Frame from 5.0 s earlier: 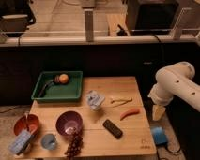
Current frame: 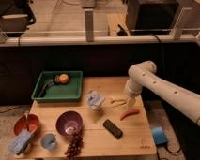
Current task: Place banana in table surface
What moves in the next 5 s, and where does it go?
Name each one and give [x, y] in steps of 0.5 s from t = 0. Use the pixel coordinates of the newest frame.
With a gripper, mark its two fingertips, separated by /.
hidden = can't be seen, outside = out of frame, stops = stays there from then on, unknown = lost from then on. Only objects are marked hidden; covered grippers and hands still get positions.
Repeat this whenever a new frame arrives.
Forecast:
robot's right gripper: [127, 108]/[123, 89] [124, 108]/[121, 90] [122, 107]/[120, 90] [122, 106]/[119, 88] [123, 104]/[120, 87] [123, 103]/[121, 86] [123, 105]/[121, 88] [124, 104]/[121, 88] [124, 102]/[122, 89] [124, 104]/[121, 87] [123, 101]/[122, 93]

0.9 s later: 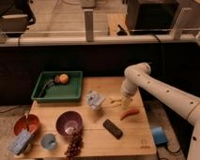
yellow banana peel: [121, 101] [121, 101] [121, 101] [121, 101] [121, 101] [121, 101] [121, 101] [121, 101] [122, 101] [122, 100] [124, 96]
robot's right gripper: [122, 107]/[120, 90] [122, 106]/[120, 88] [122, 104]/[120, 87] [123, 103]/[121, 86] [123, 104]/[121, 88] [123, 105]/[121, 89] [124, 103]/[121, 88] [124, 103]/[121, 88] [123, 102]/[121, 92] [123, 100]/[122, 95] [126, 97]/[125, 95]

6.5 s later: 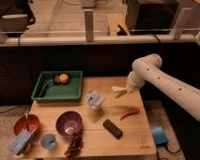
yellow banana peel: [122, 91] [123, 95] [123, 99] stops
robot's right gripper: [127, 93]/[125, 85] [126, 95]/[124, 88] [128, 102]/[125, 90] [130, 106]/[127, 90] stops

